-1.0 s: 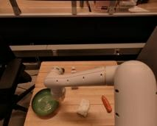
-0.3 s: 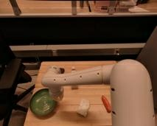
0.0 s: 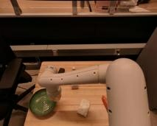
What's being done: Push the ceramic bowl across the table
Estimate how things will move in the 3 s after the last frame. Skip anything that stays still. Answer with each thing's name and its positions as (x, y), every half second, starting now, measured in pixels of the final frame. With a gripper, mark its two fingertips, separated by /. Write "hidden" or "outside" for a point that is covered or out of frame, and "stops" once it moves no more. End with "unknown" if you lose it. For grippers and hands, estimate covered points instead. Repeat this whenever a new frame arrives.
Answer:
robot's right gripper: (57, 100)/(56, 100) (57, 99)/(56, 100) (55, 100)/(54, 100) (53, 100)/(52, 100) (52, 100)/(51, 101) stops

